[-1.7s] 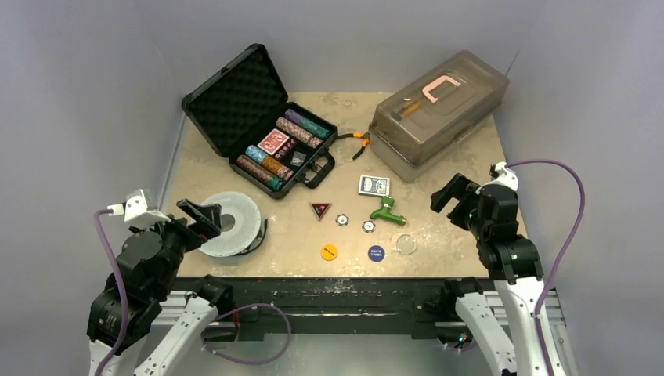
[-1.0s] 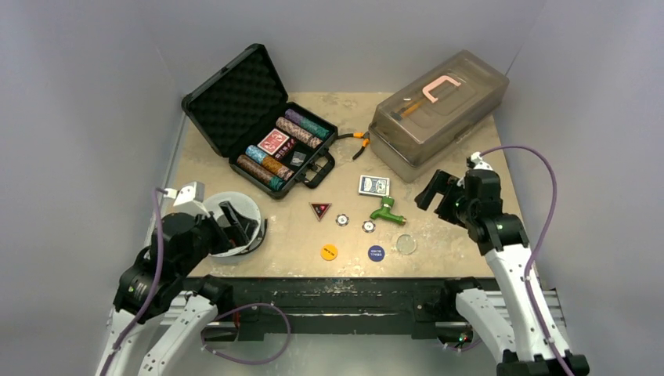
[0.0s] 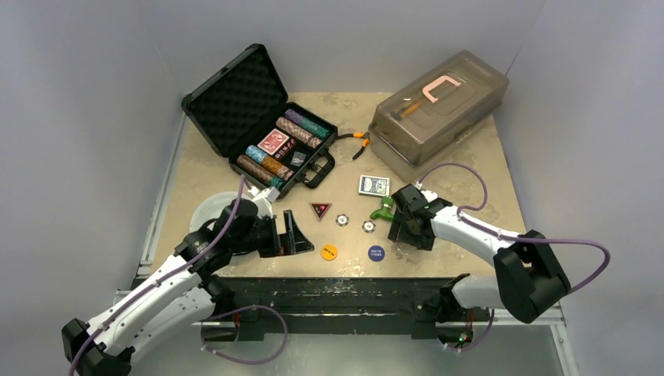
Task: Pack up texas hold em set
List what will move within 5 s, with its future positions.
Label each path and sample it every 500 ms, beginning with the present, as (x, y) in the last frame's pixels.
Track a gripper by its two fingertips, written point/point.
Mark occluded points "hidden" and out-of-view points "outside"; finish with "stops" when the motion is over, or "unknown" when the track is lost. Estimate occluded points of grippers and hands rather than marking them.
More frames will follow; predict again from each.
clear round dealer button: (406, 244) hidden (339, 217) (338, 219) (313, 192) (287, 157) (281, 145) (277, 139) stops
robot's left gripper: (291, 249)/(313, 246) (293, 231)/(316, 228) (322, 217)/(334, 211) (332, 222)/(340, 219) (327, 208)/(328, 208) (286, 137)/(286, 136) (276, 126)/(277, 126) (272, 136)/(276, 128) (266, 144)/(281, 123) (288, 180)/(308, 169) (270, 192)/(293, 186)
robot's right gripper: (395, 240)/(415, 246) (390, 234)/(405, 236) (345, 223)/(356, 216) (335, 227)/(343, 217) (331, 220)/(352, 205) (353, 206)/(380, 199) (350, 196)/(377, 190) (346, 187)/(373, 180) (353, 185)/(380, 179) (362, 192)/(388, 193) (325, 203)/(350, 194)

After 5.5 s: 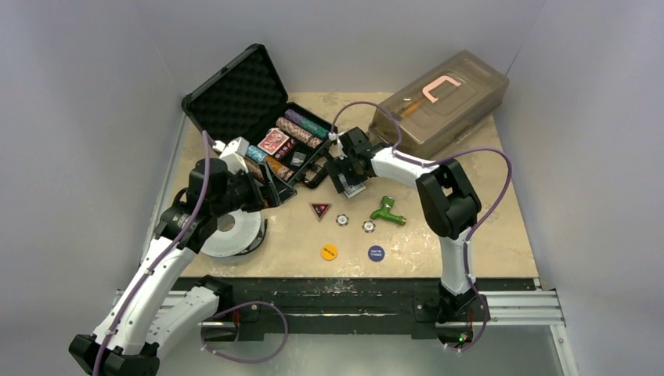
blue playing card deck: (351, 184) (352, 186) (333, 167) (297, 156) stops
robot's left gripper: (271, 196)/(294, 191) (272, 196)/(295, 192) (266, 198)/(290, 194) (252, 196)/(278, 195) (245, 199)/(272, 199) (243, 199)/(271, 199) (244, 194)/(273, 193) (274, 167)/(297, 162) (288, 137)/(304, 135) (292, 145)/(304, 143) (293, 148)/(304, 146)
robot's right gripper: (338, 189)/(360, 178) (343, 186)/(355, 181) (331, 163)/(347, 167) (295, 141)/(308, 151) (288, 140)/(300, 150) (289, 144)/(302, 155) (284, 144)/(304, 157) (320, 174)/(343, 172) (351, 205)/(372, 200) stops

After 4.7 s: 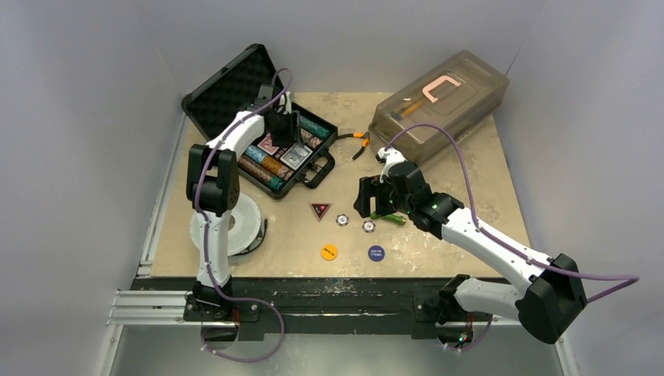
robot's left gripper: (293, 147)/(303, 145) (293, 150)/(305, 148) (285, 143)/(310, 140) (299, 209)/(327, 202) (311, 213)/(336, 206) (315, 209)/(336, 203) (314, 211)/(333, 206) (314, 211)/(331, 207) (316, 209)/(329, 207) (311, 208)/(335, 200) (311, 206)/(331, 195)
robot's right gripper: (355, 205)/(375, 199) (352, 205)/(372, 200) (350, 211)/(376, 204) (362, 207)/(390, 203) (375, 210)/(404, 206) stops

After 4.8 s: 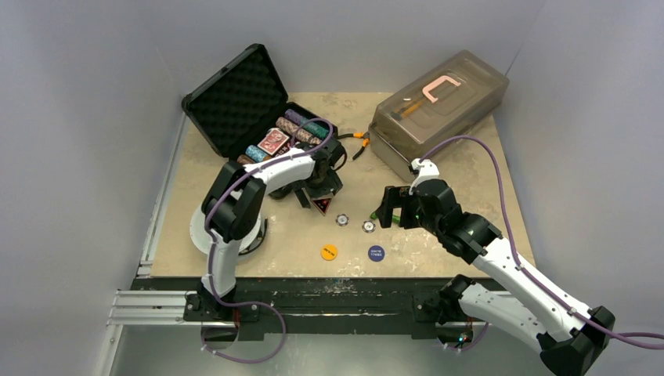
red and black triangular marker: (322, 205) (322, 205) (322, 205) (322, 205) (323, 205) (318, 193) (312, 180) (295, 157) (288, 149) (294, 154) (297, 157)
robot's left gripper: (311, 206)/(332, 195) (311, 208)/(330, 196) (316, 209)/(336, 198) (317, 208)/(334, 198) (317, 209)/(332, 197) (317, 208)/(330, 198) (311, 198)/(327, 192) (284, 154)/(299, 146) (284, 154)/(296, 145) (290, 158)/(303, 149) (284, 161)/(306, 149)

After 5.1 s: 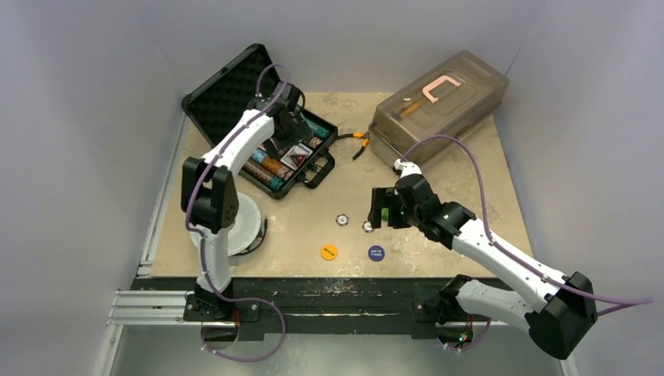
blue small blind button: (376, 252) (376, 252) (376, 252) (376, 252) (376, 252) (375, 251) hidden hidden hidden (325, 215) hidden
robot's left gripper: (282, 156)/(305, 144) (291, 203)/(316, 196) (305, 237)/(328, 236) (305, 235)/(329, 234) (306, 234)/(330, 233) (308, 233)/(331, 230) (317, 220)/(334, 209) (326, 212)/(336, 203) (330, 212)/(333, 209) (326, 207)/(326, 207) (273, 151)/(273, 151)
robot's right gripper: (368, 218)/(396, 215) (356, 256)/(383, 250) (362, 257)/(382, 254) (367, 255)/(384, 253) (370, 253)/(383, 252) (366, 247)/(376, 245) (354, 231)/(364, 228) (334, 219)/(343, 213) (329, 215)/(337, 209) (323, 215)/(344, 200) (349, 217)/(374, 208)

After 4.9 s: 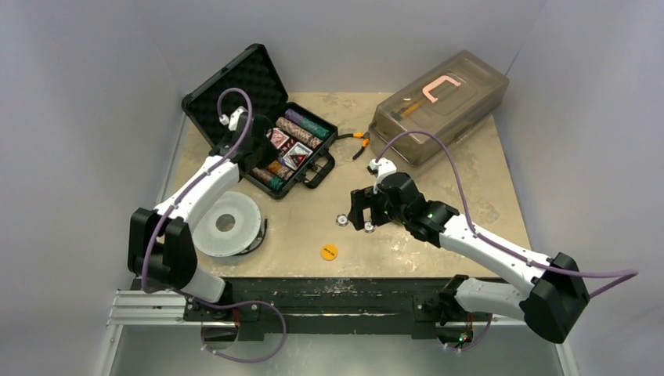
robot's left gripper: (277, 155)/(277, 155) (266, 143)/(266, 143) (262, 143)/(262, 143) (264, 139)/(264, 139) (255, 146)/(267, 133) (261, 159)/(281, 142) (269, 211)/(289, 200) (263, 218)/(285, 211) (263, 219)/(284, 211) (269, 228)/(287, 220) (286, 228)/(302, 218)
robot's right gripper: (348, 217)/(373, 207) (351, 218)/(377, 208) (352, 218)/(377, 209) (352, 218)/(377, 209) (351, 220)/(376, 210) (348, 231)/(373, 221) (319, 260)/(340, 247) (318, 259)/(334, 249) (322, 257)/(335, 249) (321, 255)/(331, 250) (332, 249)/(341, 243)

